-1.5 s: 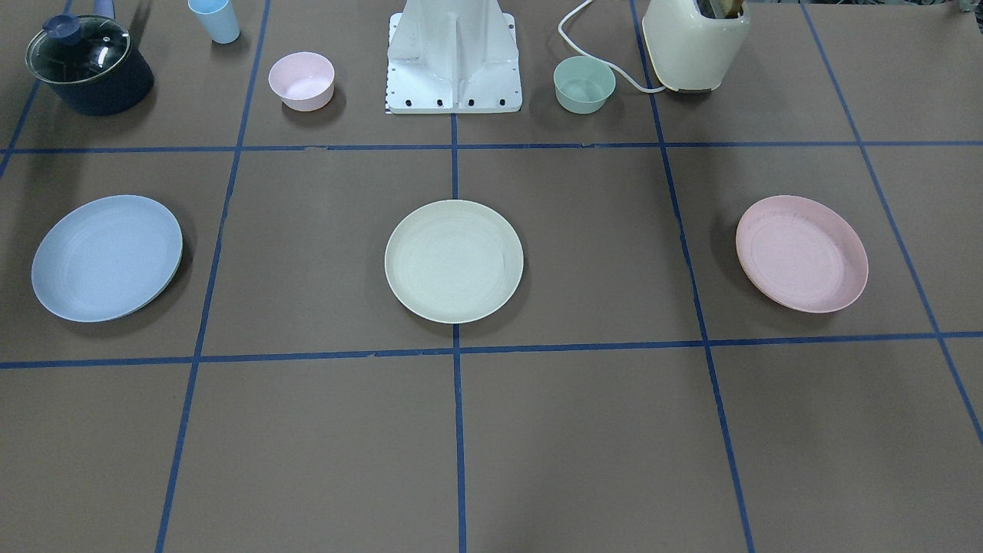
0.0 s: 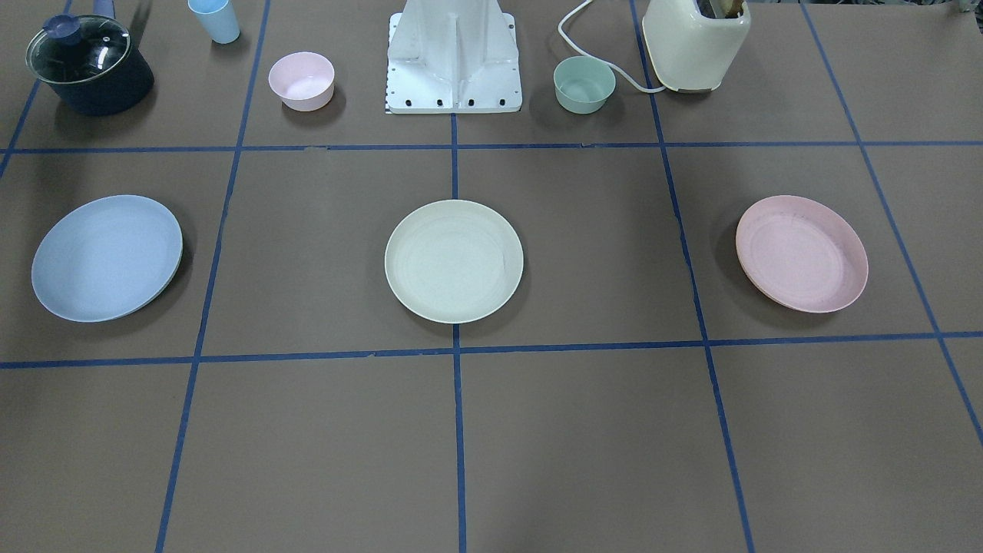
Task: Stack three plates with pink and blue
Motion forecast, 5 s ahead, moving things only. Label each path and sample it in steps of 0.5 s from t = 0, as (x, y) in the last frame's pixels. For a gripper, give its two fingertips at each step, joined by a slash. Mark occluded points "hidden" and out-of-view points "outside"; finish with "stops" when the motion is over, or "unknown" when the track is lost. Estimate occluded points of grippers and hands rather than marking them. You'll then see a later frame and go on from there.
pink plate: (802, 253) (802, 253) (802, 253) (802, 253) (799, 253) (782, 249) (766, 249) (628, 237) (479, 224) (467, 237) (457, 250)
robot's left gripper: outside outside/(971, 222) (938, 269)/(887, 253) (888, 272)/(846, 259) (862, 271)/(842, 264) (843, 264)/(841, 263) (817, 265)/(814, 264) (692, 254)/(689, 253) (555, 230)/(552, 230) (525, 243)/(523, 243) (526, 252)/(523, 252)

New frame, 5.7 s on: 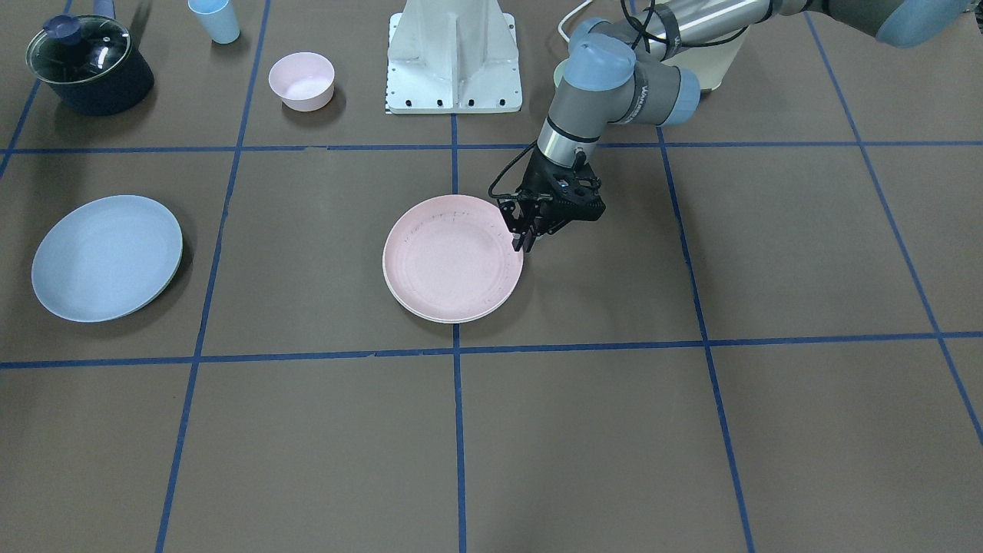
blue plate: (108, 258) (108, 258) (108, 258) (108, 258) (108, 258) (112, 255) (117, 252) (122, 248) (213, 253) (323, 259) (428, 265)
robot's left gripper: (523, 250)/(516, 249) (535, 242)/(503, 238) (620, 220)/(561, 203) (782, 245)/(716, 217) (861, 248)/(790, 219) stops
robot's right gripper: outside outside outside (12, 206)/outside (43, 221)/outside (61, 243)/(19, 244) (56, 254)/(40, 255) (58, 252)/(55, 253) (102, 259)/(99, 260) (241, 280)/(239, 280) (359, 259)/(357, 259)

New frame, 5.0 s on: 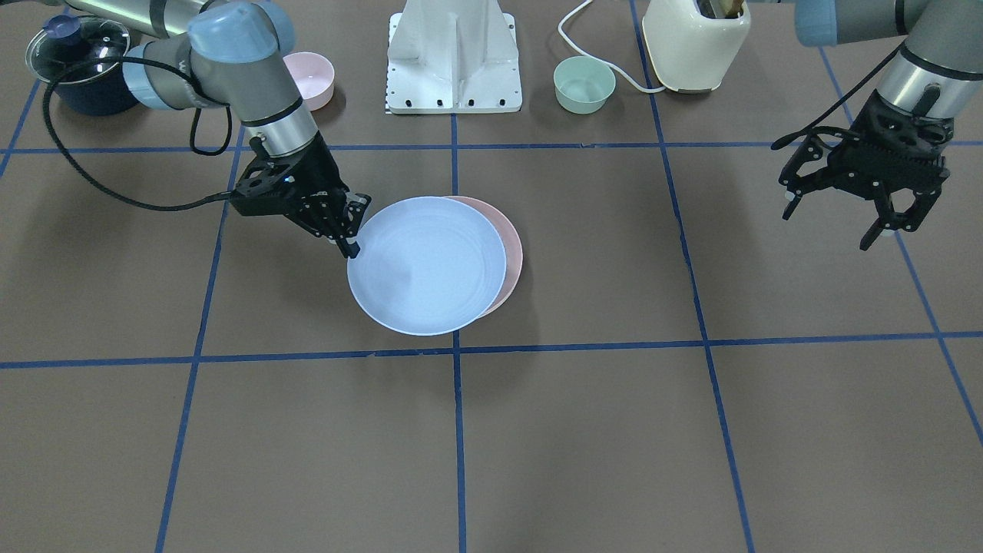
blue plate: (427, 266) (445, 252) stops
robot's left gripper: (860, 245)/(789, 218) (860, 246)/(789, 218) (859, 246)/(788, 218) (859, 246)/(788, 218) (866, 244)/(796, 218) (891, 249)/(820, 226) (981, 235)/(907, 217) outside outside outside outside
robot's right gripper: (357, 261)/(355, 261) (380, 247)/(378, 247) (387, 245)/(379, 245) (400, 252)/(354, 252) (306, 288)/(241, 286) (64, 301)/outside outside outside outside stops

